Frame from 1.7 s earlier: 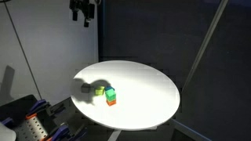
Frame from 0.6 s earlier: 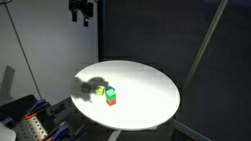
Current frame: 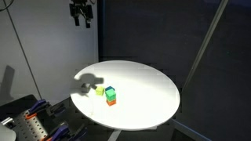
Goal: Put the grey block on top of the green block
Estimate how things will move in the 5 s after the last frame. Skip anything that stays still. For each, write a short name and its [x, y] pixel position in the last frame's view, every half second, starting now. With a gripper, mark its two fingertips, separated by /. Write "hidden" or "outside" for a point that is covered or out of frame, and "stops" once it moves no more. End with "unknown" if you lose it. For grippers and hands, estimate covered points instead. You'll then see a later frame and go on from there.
gripper: [88, 28]/[78, 26] [88, 37]/[78, 35] [86, 45]/[77, 42] [87, 49]/[78, 46] [87, 50]/[78, 48] [87, 50]/[78, 48] [88, 53]/[78, 50] [90, 57]/[79, 56] [89, 60]/[77, 60] [90, 64]/[78, 64] [90, 67]/[78, 67]

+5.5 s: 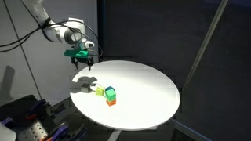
gripper: [89, 70]/[78, 69] [89, 71]/[78, 69] [89, 71]/[78, 70] [89, 75]/[78, 73] [89, 78]/[79, 76] [89, 82]/[79, 79] [89, 84]/[79, 82] [90, 86]/[80, 83] [90, 87]/[80, 84] [90, 88]/[81, 85] [88, 88]/[83, 86]

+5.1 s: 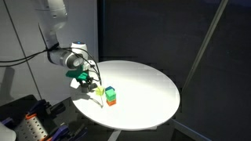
grey block: [85, 88] [84, 86] [85, 82] [86, 77] [89, 73] [93, 74] [96, 76] [98, 78] [98, 78] [98, 78] [99, 76]
gripper: [88, 88]/[83, 86] [87, 86]/[81, 85] [88, 81]/[82, 80] [89, 76]/[82, 75] [91, 72]/[84, 70] [95, 72]/[90, 70] [98, 75]/[93, 73] [100, 77]/[95, 74] stops

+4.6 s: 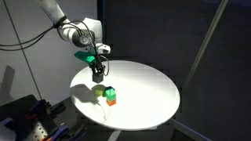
grey block: [98, 78] [100, 76] [105, 74] [108, 75] [111, 77] [112, 78] [111, 80] [111, 82] [112, 84] [112, 85] [112, 86]
gripper: [99, 77]/[94, 74] [101, 75]/[96, 72] [106, 73]/[101, 70] [112, 73]/[108, 69] [114, 75]/[110, 72] [113, 77]/[109, 74] [112, 79]/[108, 75] [111, 82]/[107, 78] [113, 83]/[109, 79] [113, 85]/[109, 81] [113, 86]/[109, 82]

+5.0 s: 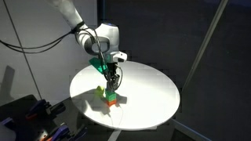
grey block: [112, 86] [111, 87] [111, 87] [111, 88] [109, 91] stops
gripper: [113, 86]/[109, 82] [113, 86]/[109, 82] [113, 87]/[108, 83] [112, 88]/[108, 83] [113, 88]/[107, 83] [113, 89]/[106, 81] [113, 85]/[106, 78] [108, 73]/[99, 66] [103, 62]/[93, 58] [99, 56]/[90, 51] [95, 50]/[86, 45]

